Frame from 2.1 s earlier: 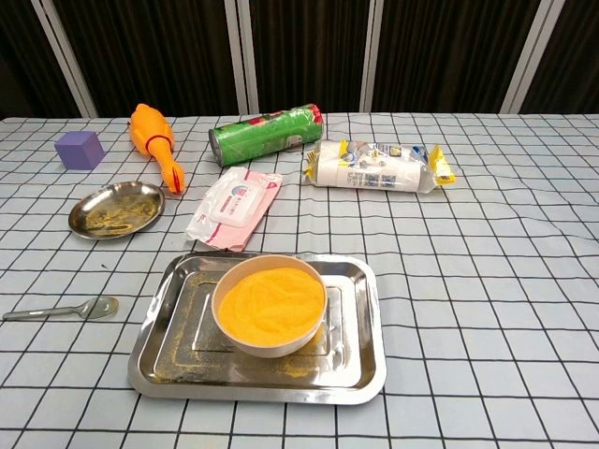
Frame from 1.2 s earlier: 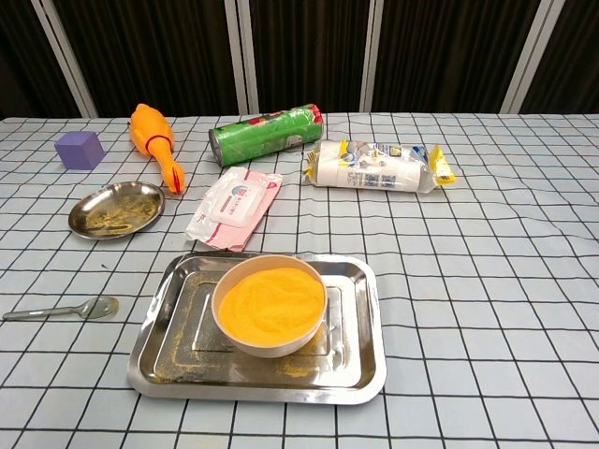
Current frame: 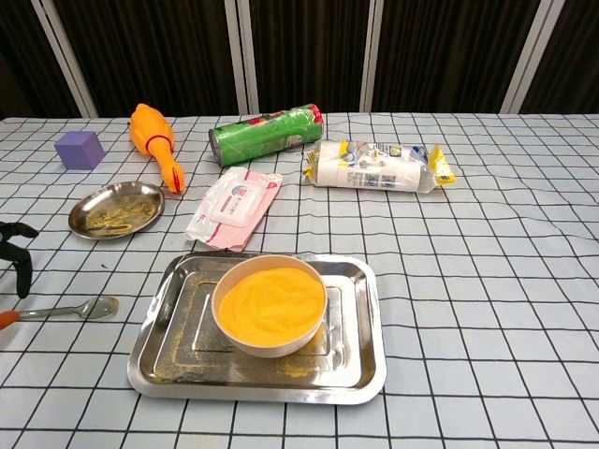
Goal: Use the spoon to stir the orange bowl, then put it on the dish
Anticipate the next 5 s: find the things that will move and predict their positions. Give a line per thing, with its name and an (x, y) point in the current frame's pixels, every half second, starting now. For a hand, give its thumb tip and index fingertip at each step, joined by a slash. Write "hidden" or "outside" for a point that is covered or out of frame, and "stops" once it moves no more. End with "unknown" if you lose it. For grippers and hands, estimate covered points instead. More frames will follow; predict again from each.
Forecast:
metal spoon: (66, 310) (66, 310) (63, 308) (81, 282) (134, 259) (201, 268) (230, 278) stops
left robot hand: (18, 315)/(22, 296) (33, 323)/(39, 306) (32, 317)/(39, 304) (50, 287)/(57, 276) (102, 261)/(109, 251) (167, 267)/(174, 255) (180, 270)/(195, 239) (167, 263)/(190, 214) (186, 264)/(204, 234) (204, 273)/(219, 255) (211, 278)/(223, 265)

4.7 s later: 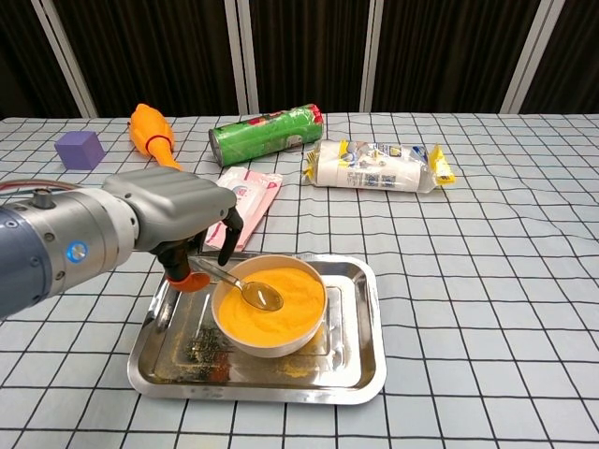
metal spoon: (233, 280) (234, 280) (234, 279) (235, 268) (251, 239) (246, 252) (241, 272) (230, 280) (247, 263) (242, 264) (250, 279)
left robot hand: (208, 279)/(222, 263) (214, 278)/(224, 267) (218, 277)/(226, 269) (221, 266)/(229, 260) (237, 227)/(241, 226) (237, 238)/(244, 234) (234, 259)/(241, 255) (223, 268)/(230, 263) (239, 253)/(246, 247) (233, 252)/(241, 247) (241, 268)/(249, 263)

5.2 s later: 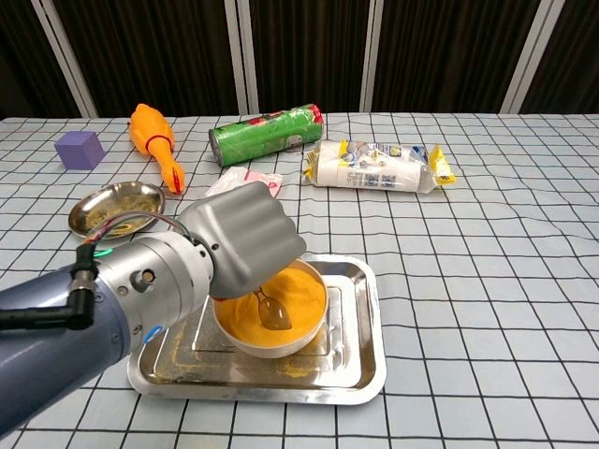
metal spoon: (256, 289) (257, 268) (256, 249) (256, 244) (258, 248) (248, 245) (253, 247) (257, 257) (252, 262) (246, 259) (247, 281)
left robot hand: (248, 279)/(256, 273) (249, 257)/(256, 252) (247, 239)/(255, 234) (247, 234)/(255, 230) (250, 239)/(257, 234) (241, 236)/(248, 231) (245, 238)/(252, 233) (248, 248)/(256, 244) (244, 253)/(251, 248) (238, 249)/(245, 244) (238, 270)/(246, 265)

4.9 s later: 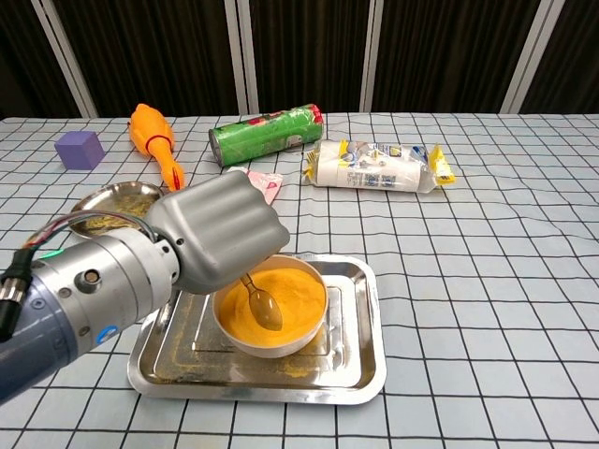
metal spoon: (246, 284) (248, 266) (249, 252) (240, 252) (230, 222) (148, 147) (91, 150) (85, 181) (68, 219) (64, 230) (64, 231)
left robot hand: (238, 273)/(245, 268) (240, 255)/(247, 251) (240, 241)/(247, 237) (232, 242)/(239, 237) (221, 211)/(228, 207) (138, 136)/(145, 132) (81, 146)/(88, 141) (76, 180)/(82, 175) (65, 207)/(91, 172) (57, 196)/(87, 146) (17, 191)/(46, 99)

